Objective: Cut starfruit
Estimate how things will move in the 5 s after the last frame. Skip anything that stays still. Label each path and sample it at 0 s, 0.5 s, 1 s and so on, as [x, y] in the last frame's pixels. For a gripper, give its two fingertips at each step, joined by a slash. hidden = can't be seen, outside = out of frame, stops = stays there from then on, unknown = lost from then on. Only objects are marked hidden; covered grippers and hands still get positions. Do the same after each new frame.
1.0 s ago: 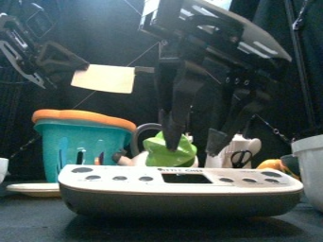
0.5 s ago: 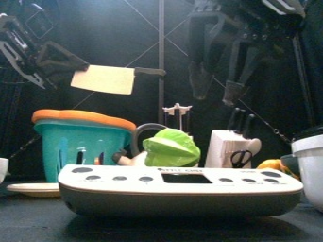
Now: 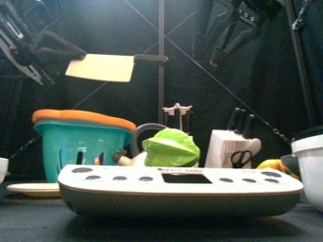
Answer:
toy cleaver with dark handle: [106, 67] [120, 50] [133, 55] [142, 61] [146, 67] [149, 73] [151, 79] [153, 87] [155, 96] [157, 100] [155, 114]
left gripper: [85, 55]/[84, 57] [98, 39]/[96, 41] [108, 41]/[106, 43] [115, 43]/[113, 46] [118, 47]/[116, 49] [121, 50]/[119, 53] [124, 55]/[121, 58] [125, 64]/[123, 67] [126, 74]/[124, 77] [128, 78]/[126, 81] [127, 91]/[124, 94]
right gripper: [197, 61]/[213, 66] [199, 33]/[207, 50] [202, 23]/[204, 47] [201, 33]/[200, 59] [197, 50]/[197, 72] [193, 62]/[194, 78] [190, 73]/[192, 84] [192, 80]/[193, 89] [193, 88]/[195, 94] [194, 91]/[196, 96] [195, 106]/[197, 111]

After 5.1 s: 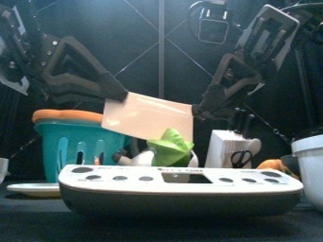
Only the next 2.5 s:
toy cleaver with dark handle: [154, 118] [152, 118] [150, 118] [149, 120] [151, 128] [153, 136]
left gripper: [126, 94]/[124, 98] [124, 95]/[121, 98] [121, 96]/[119, 99] [119, 98]/[117, 101] [120, 107]/[118, 110] [121, 116]/[119, 119]
right gripper: [195, 109]/[197, 114] [193, 109]/[195, 114] [192, 109]/[194, 113] [191, 110]/[193, 114] [193, 116]/[195, 120] [195, 122]/[197, 127]

